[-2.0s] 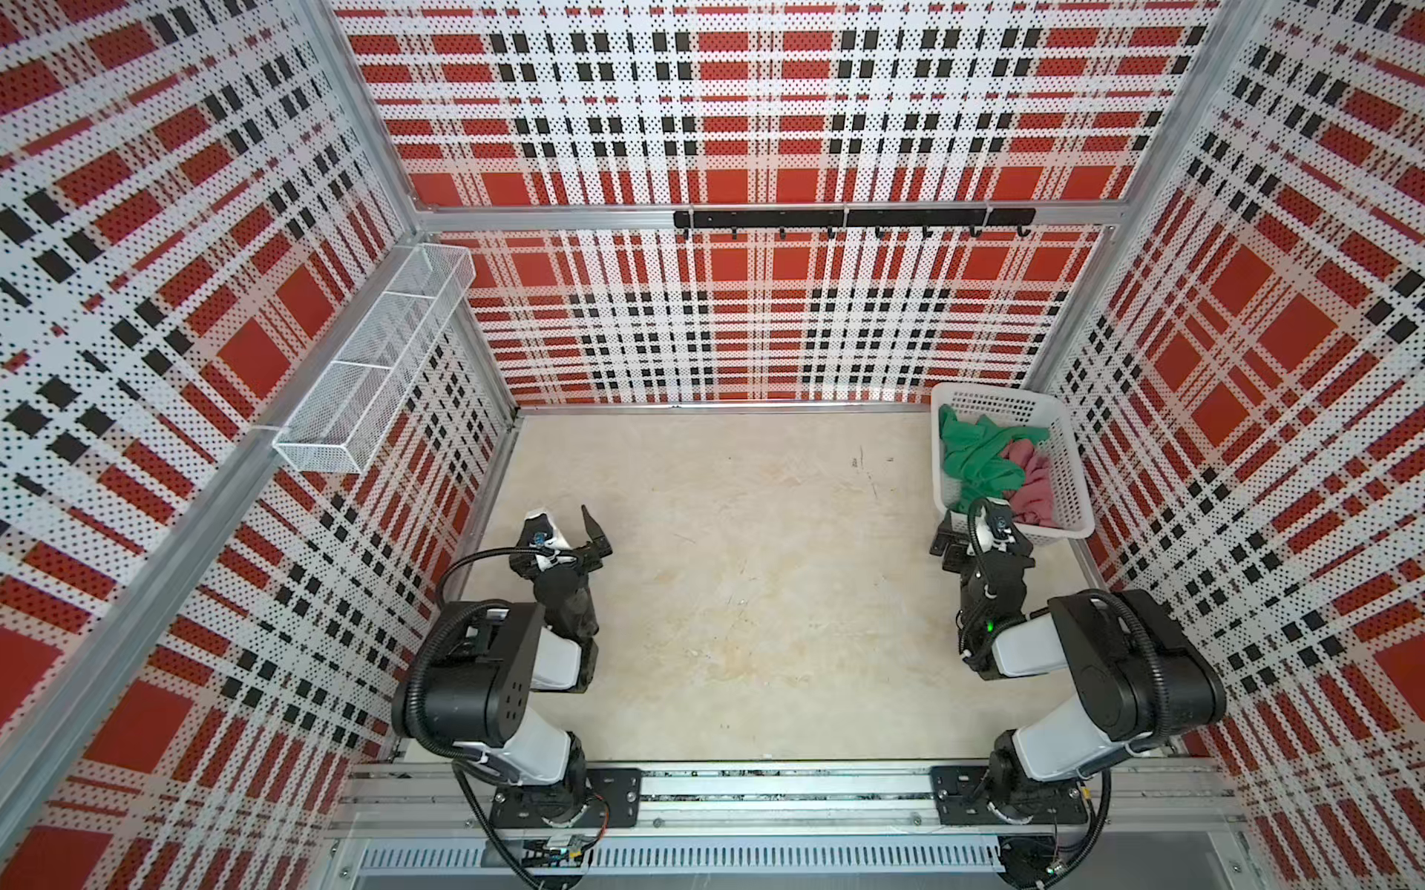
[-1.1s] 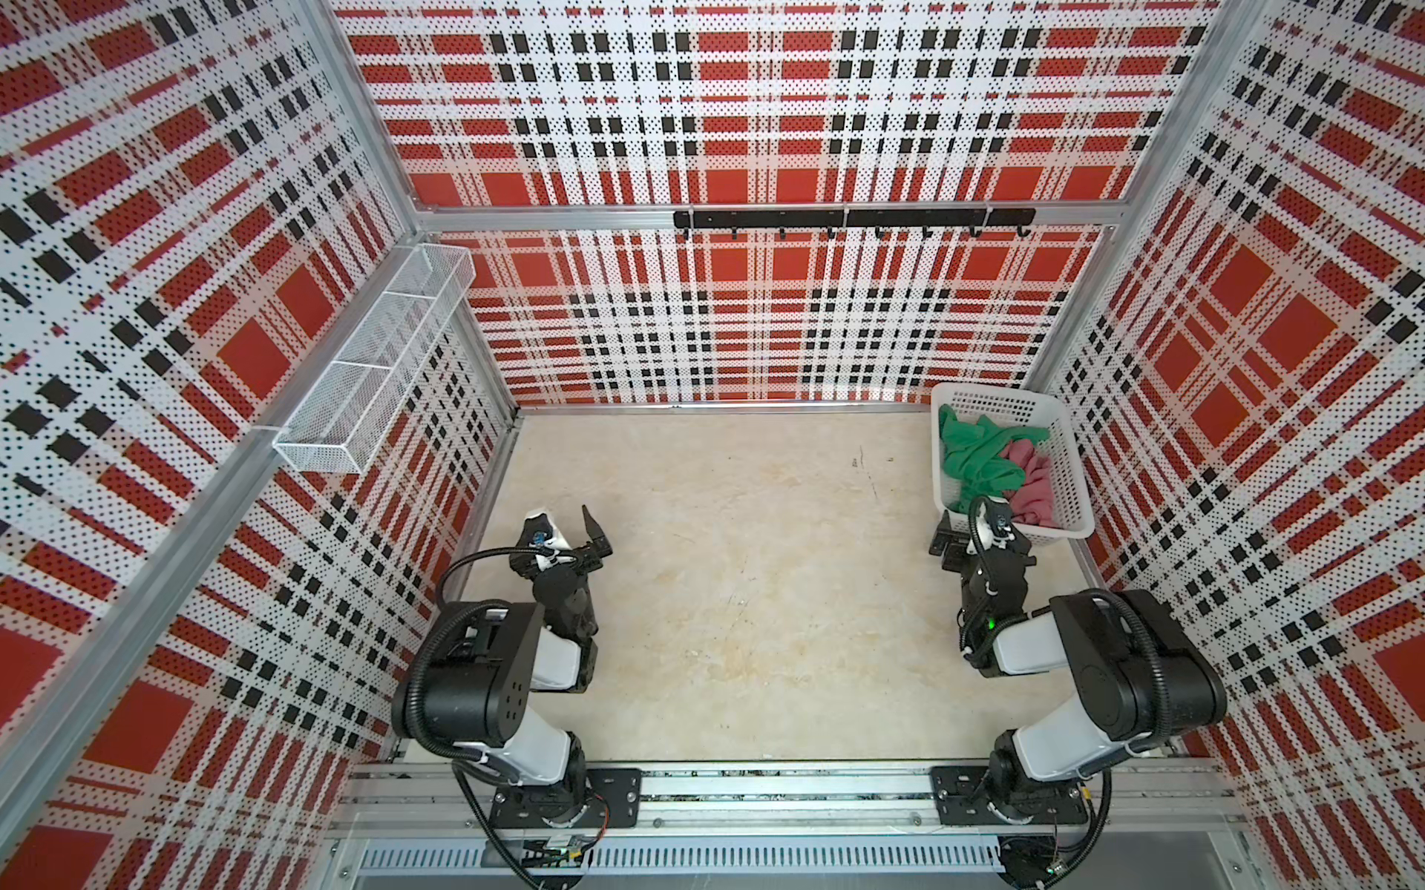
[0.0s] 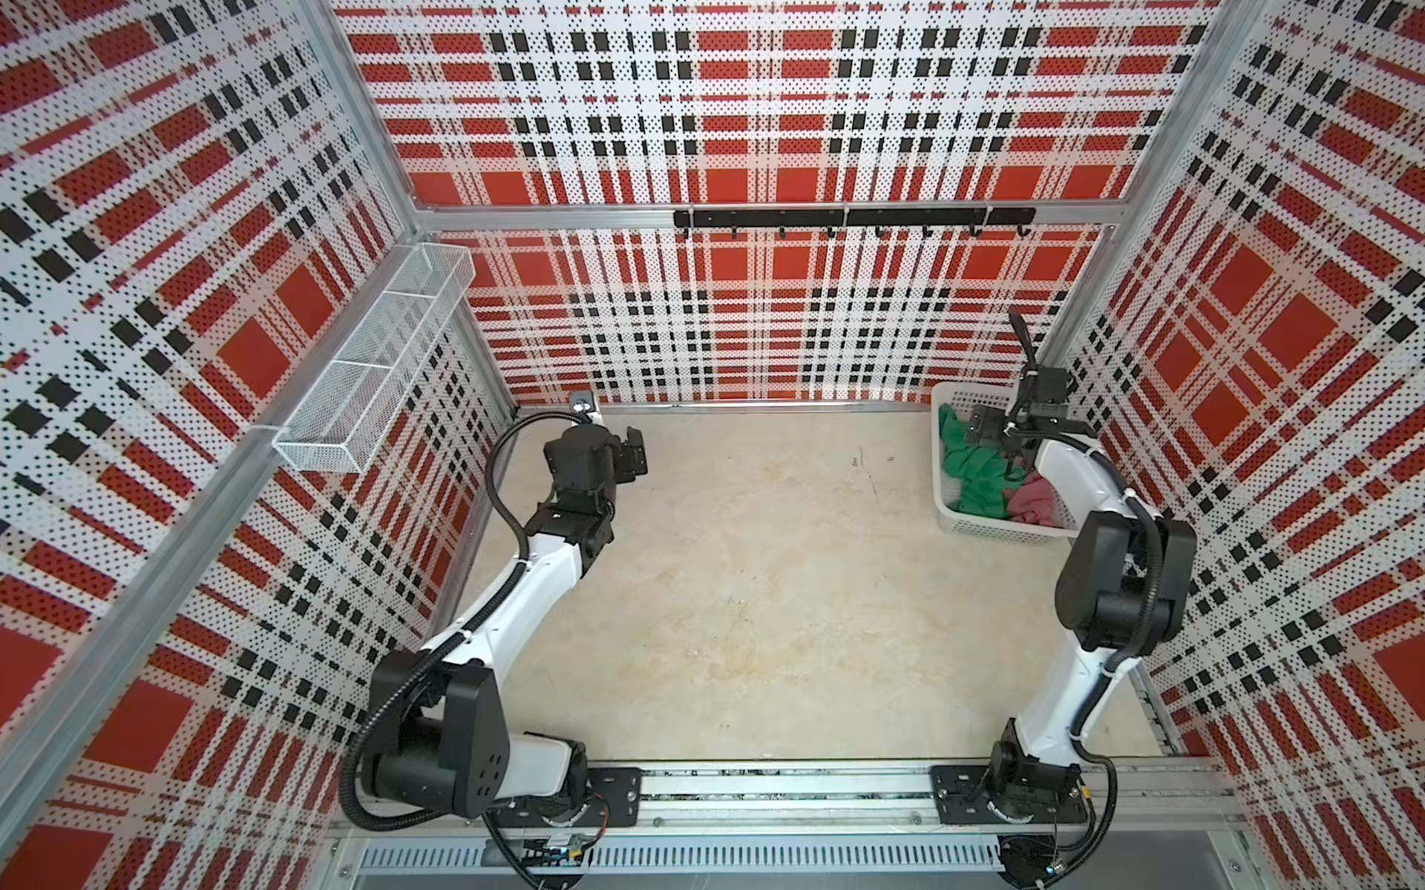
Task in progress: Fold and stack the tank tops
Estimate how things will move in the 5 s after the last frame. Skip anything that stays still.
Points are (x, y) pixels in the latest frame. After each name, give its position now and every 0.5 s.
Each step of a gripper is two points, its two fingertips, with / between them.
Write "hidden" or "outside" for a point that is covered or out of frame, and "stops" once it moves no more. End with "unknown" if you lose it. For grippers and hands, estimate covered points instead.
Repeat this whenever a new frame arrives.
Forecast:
green tank top: (982, 456) (982, 456) (975, 447) (918, 419) (855, 455) (793, 491) (769, 504) (772, 503) (774, 508) (804, 553) (808, 575)
robot's left gripper: (572, 439)/(628, 432) (572, 446)/(628, 437) (572, 447)/(628, 438) (575, 444)/(631, 434) (575, 443)/(631, 432) (590, 446)/(642, 436) (665, 496)/(689, 487) (701, 514)/(715, 507) (721, 527)/(722, 526) (767, 613)/(768, 613) (767, 630)/(767, 630)
robot's right gripper: (975, 425)/(1026, 437) (973, 458)/(986, 462) (1018, 384)/(1020, 385) (901, 311)/(903, 311) (817, 373)/(819, 373) (828, 459)/(860, 455) (813, 518)/(845, 514) (831, 506)/(864, 504) (810, 495)/(829, 494) (851, 553)/(858, 553) (802, 476)/(835, 469)

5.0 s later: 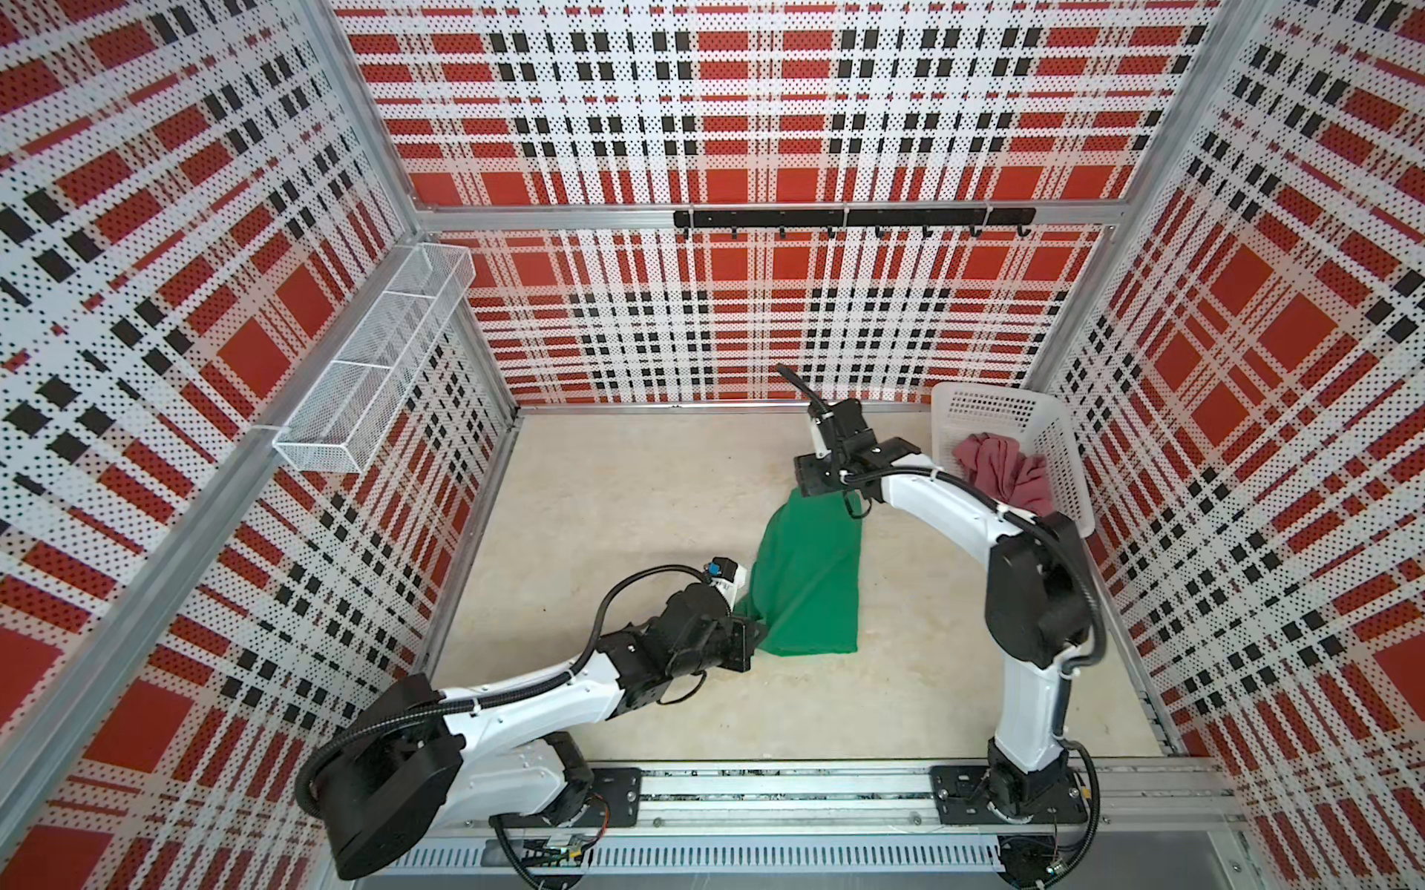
green tank top: (808, 576) (808, 585) (808, 592) (802, 563) (759, 445) (770, 451) (777, 572) stops
robot's left gripper: (764, 632)/(765, 632) (758, 632)/(759, 632) (755, 631)/(756, 631) (727, 498)/(728, 498) (654, 281)/(655, 281) (699, 450)/(700, 450) (680, 575)/(716, 577) (680, 589)/(703, 583) (700, 621)/(718, 614) (704, 632)/(716, 627) (702, 632)/(713, 628)
robot's right gripper: (796, 476)/(828, 468) (758, 510)/(785, 498) (786, 522)/(798, 517) (803, 453)/(804, 452) (829, 307)/(830, 307) (839, 446)/(844, 445) (872, 546)/(898, 548) (798, 574)/(828, 567) (804, 559)/(834, 556) (797, 582)/(822, 580) (824, 573)/(825, 573)

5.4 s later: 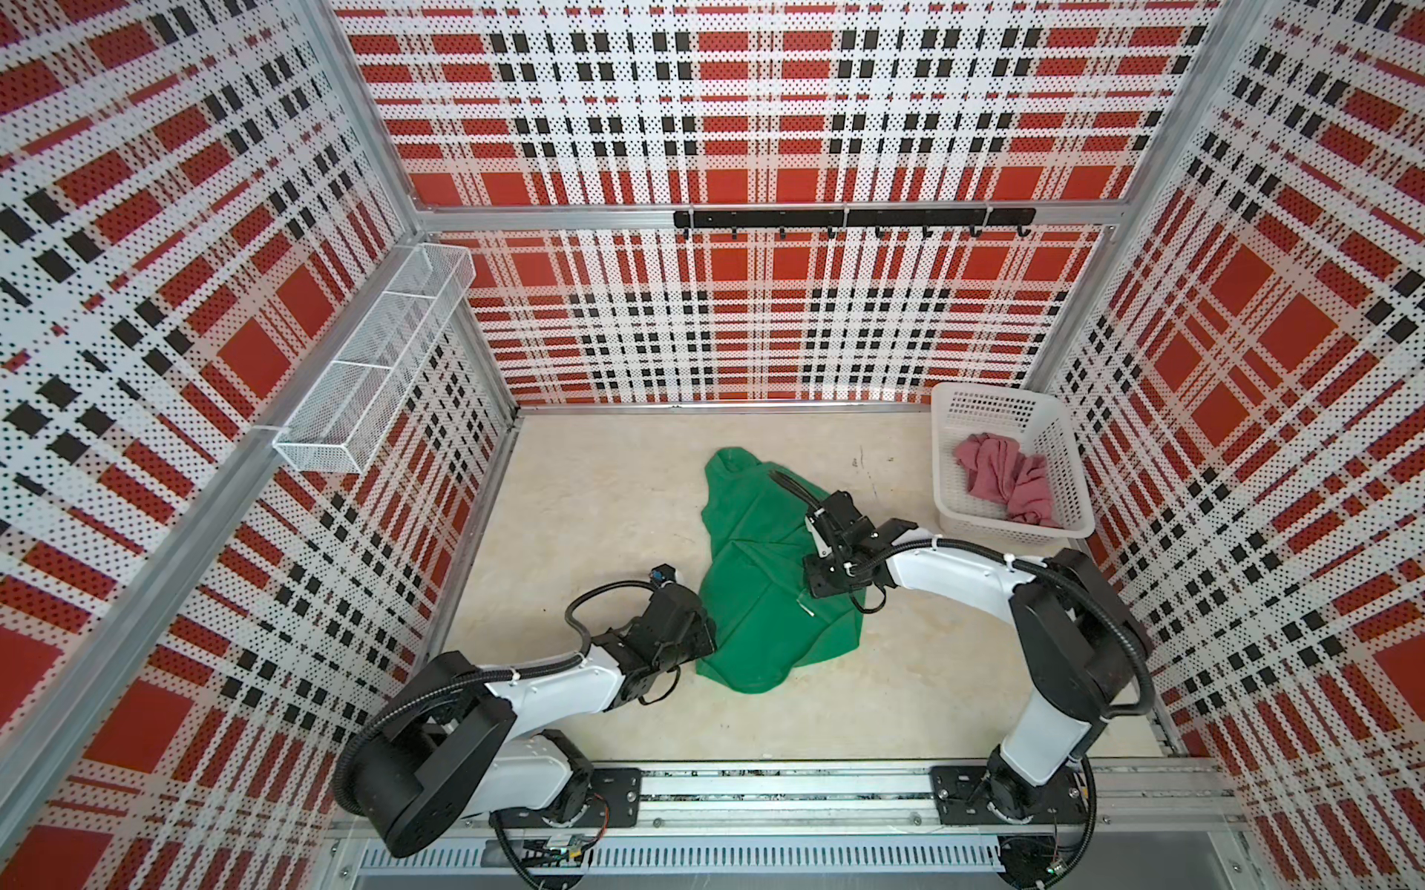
green tank top: (777, 572) (777, 572) (777, 572) (781, 576) (801, 596) (804, 599) (796, 562) (794, 548) (799, 558) stops
robot's left gripper: (703, 629)/(713, 625) (703, 629)/(713, 625) (697, 624)/(708, 621) (680, 595)/(703, 589) (714, 548)/(735, 545) (757, 560)/(772, 558) (747, 520)/(759, 516) (736, 488)/(748, 484) stops
robot's right gripper: (805, 582)/(826, 578) (798, 589)/(812, 585) (817, 583)/(818, 582) (872, 593)/(873, 592) (935, 655)/(962, 663) (870, 611)/(881, 612) (850, 583)/(855, 584) (840, 576)/(847, 576) (908, 651)/(919, 653) (785, 564)/(789, 564) (750, 603)/(752, 603)

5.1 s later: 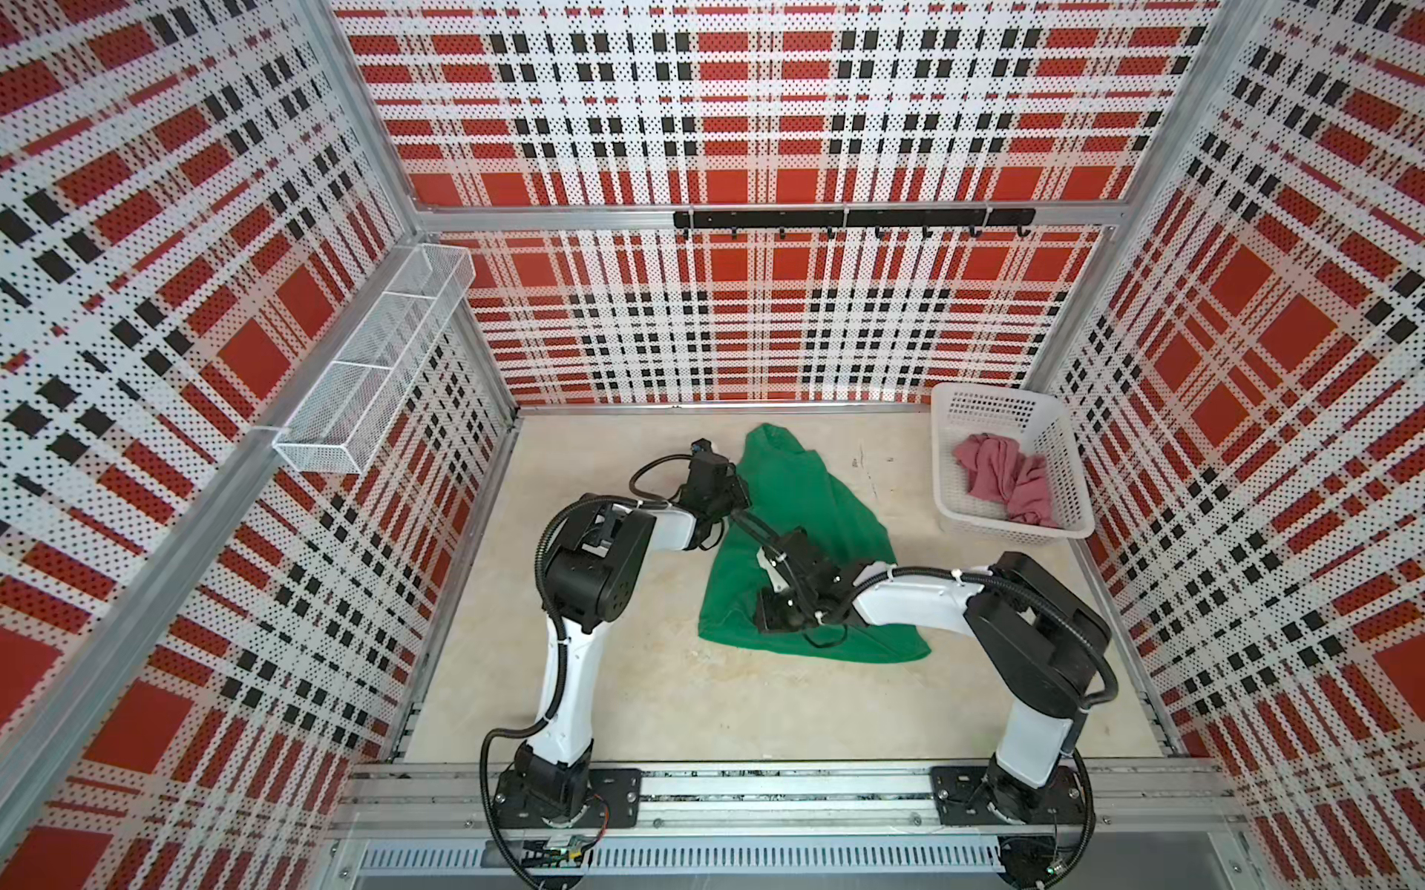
green tank top: (804, 561) (804, 561) (804, 561) (804, 561) (804, 561) (804, 561) (804, 561) (804, 561) (804, 561) (804, 550) (791, 452)
robot's left gripper: (736, 489)/(746, 485) (717, 492)/(743, 484) (672, 603)/(699, 595) (689, 641)/(708, 634) (700, 633)/(709, 630) (698, 632)/(699, 632) (679, 629)/(703, 616) (672, 618)/(696, 603) (698, 631)/(714, 624) (688, 604)/(689, 604) (655, 375)/(656, 374)
robot's right gripper: (755, 621)/(757, 621) (845, 632)/(851, 633) (933, 627)/(956, 636) (929, 631)/(960, 640) (910, 639)/(936, 646) (918, 647)/(926, 650) (917, 646)/(926, 649) (917, 646)/(926, 649) (917, 646)/(926, 648) (916, 628)/(925, 631) (922, 441)/(932, 442)

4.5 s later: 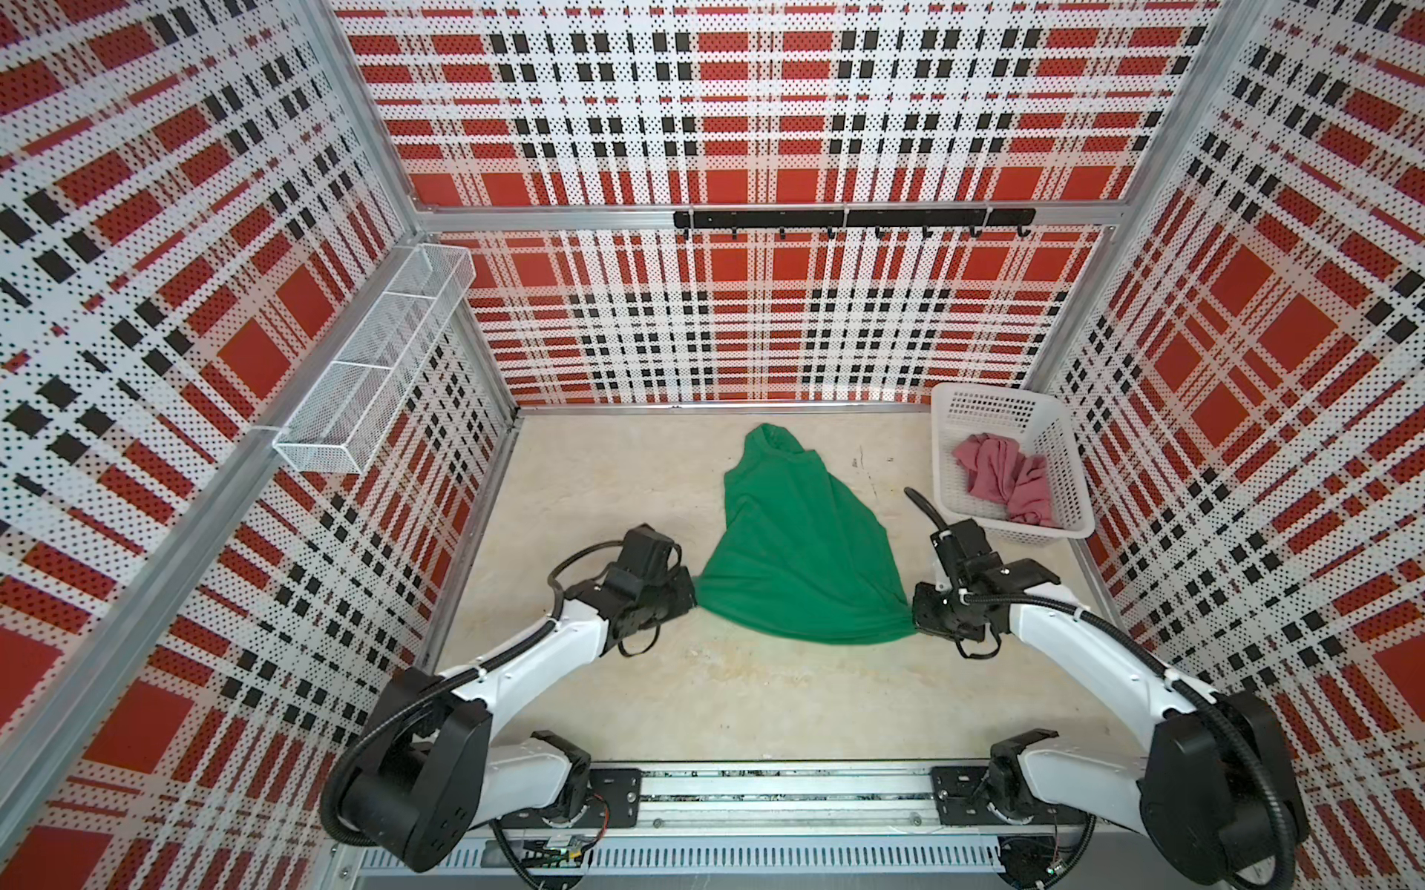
green tank top: (804, 550) (790, 445) (641, 454) (724, 454) (806, 454) (810, 612) (799, 599) (783, 593) (792, 576) (797, 565) (791, 559)
robot's left gripper: (687, 591)/(688, 591) (647, 361)/(649, 361) (540, 269)/(541, 269) (663, 341)/(664, 341) (719, 326)/(720, 326) (700, 528)/(701, 527) (684, 499)/(685, 498) (663, 526)/(663, 526) (676, 553)/(677, 553) stops
robot's right gripper: (915, 619)/(925, 622) (924, 429)/(934, 431) (982, 319)/(995, 317) (869, 446)/(877, 444) (919, 469)/(928, 470) (883, 573)/(892, 575) (799, 706)/(814, 705) (824, 640)/(835, 642) (810, 590)/(829, 590) (825, 674)/(854, 679) (834, 676)/(844, 677)

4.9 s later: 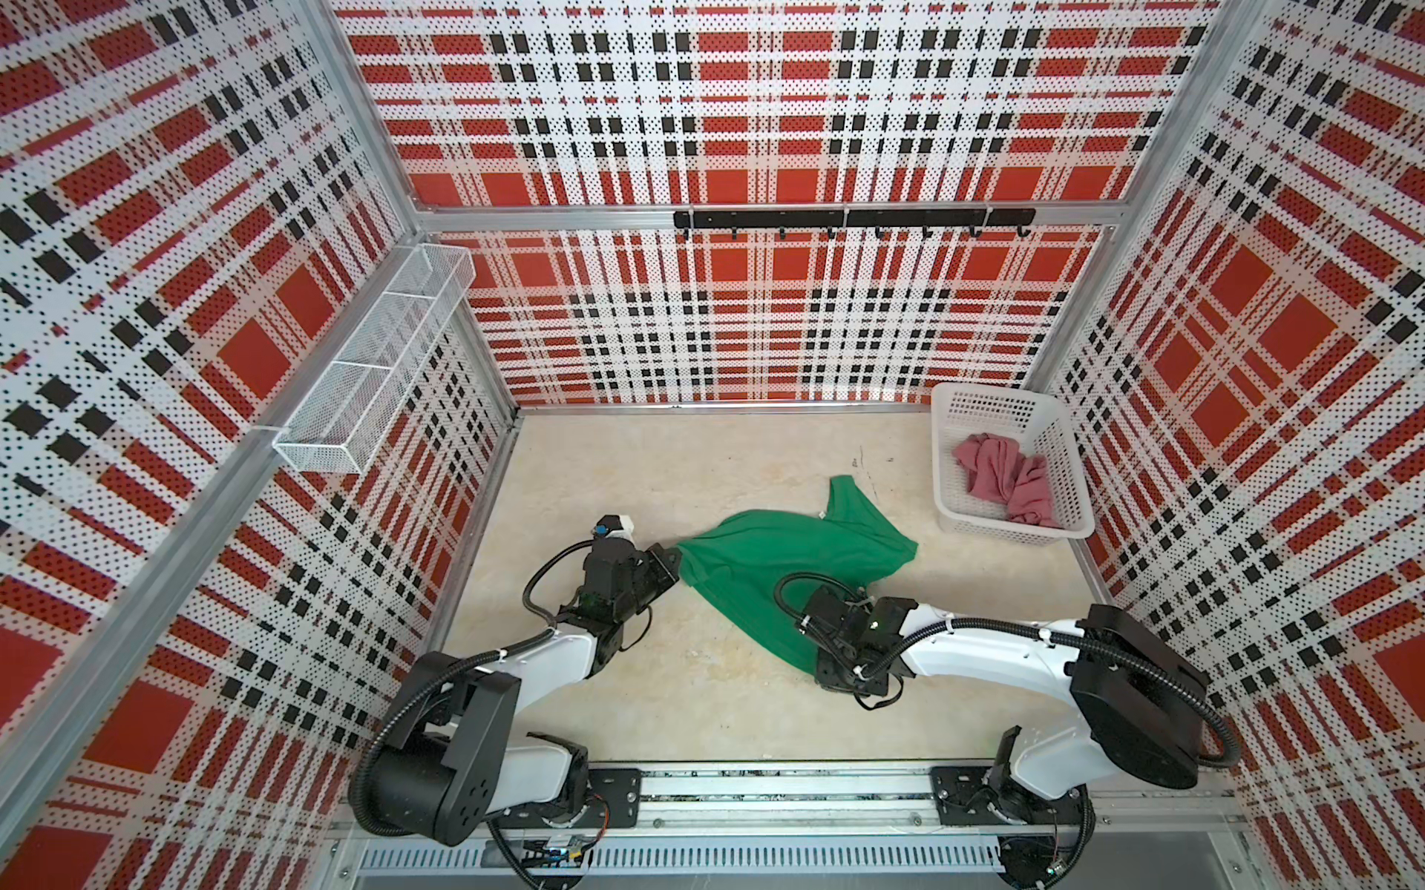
green tank top: (797, 565) (768, 536) (728, 523) (728, 523) (726, 523) (715, 519) (721, 518) (784, 541) (746, 530) stops
robot's left gripper: (679, 554)/(680, 554) (667, 423)/(668, 423) (673, 461)/(674, 461) (677, 460)/(678, 459) (669, 460)/(670, 459) (645, 472)/(646, 472) (651, 492)/(652, 492) (697, 513)/(698, 513) (672, 447)/(672, 447) (669, 453)/(669, 452) (655, 464)/(655, 463)
robot's right gripper: (832, 678)/(842, 680) (845, 532)/(855, 534) (826, 592)/(860, 597) (843, 586)/(844, 586) (818, 577)/(841, 580) (743, 565)/(745, 565) (766, 560)/(767, 560) (853, 520)/(855, 520) (796, 581)/(810, 580) (707, 622)/(736, 624) (686, 605)/(720, 611)

